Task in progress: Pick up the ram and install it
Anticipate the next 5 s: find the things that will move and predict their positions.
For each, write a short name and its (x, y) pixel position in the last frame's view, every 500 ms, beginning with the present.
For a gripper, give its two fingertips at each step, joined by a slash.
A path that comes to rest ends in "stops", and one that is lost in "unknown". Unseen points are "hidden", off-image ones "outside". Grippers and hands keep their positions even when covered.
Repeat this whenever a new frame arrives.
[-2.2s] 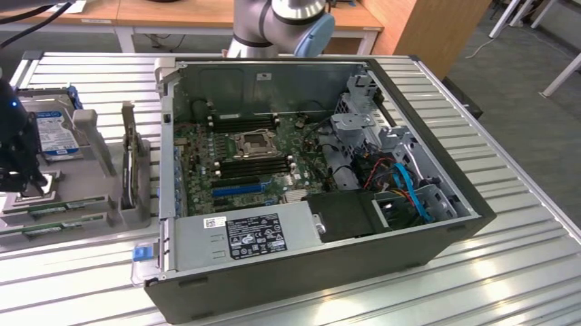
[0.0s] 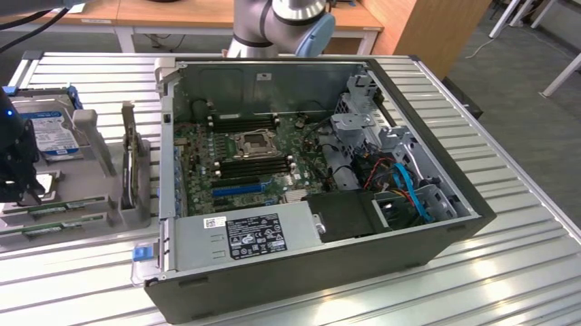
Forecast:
black two-finger gripper: (40, 203)/(45, 192) (40, 203)/(45, 192) (40, 204)/(45, 193) (41, 204)/(45, 193) (41, 205)/(45, 194) (42, 206)/(46, 195) (43, 208)/(47, 196) (44, 209)/(47, 197) (45, 210)/(49, 199) stops

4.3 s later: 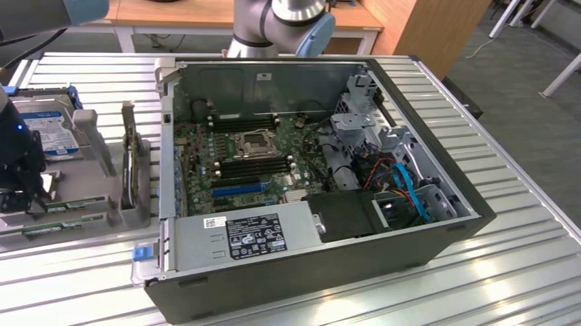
black two-finger gripper: (46, 211)/(50, 200) (47, 212)/(51, 201) (48, 213)/(52, 202) (49, 215)/(53, 203) (50, 216)/(54, 204) (51, 217)/(55, 205) (52, 217)/(55, 206) (53, 219)/(57, 208) stops

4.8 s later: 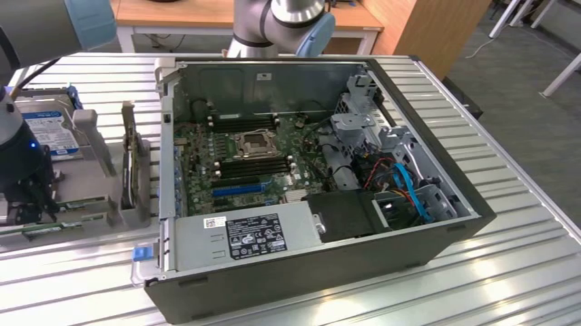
black two-finger gripper: (55, 221)/(59, 209) (58, 221)/(61, 210) (60, 222)/(63, 210) (62, 222)/(65, 211) (64, 223)/(67, 211) (64, 223)/(67, 211) stops

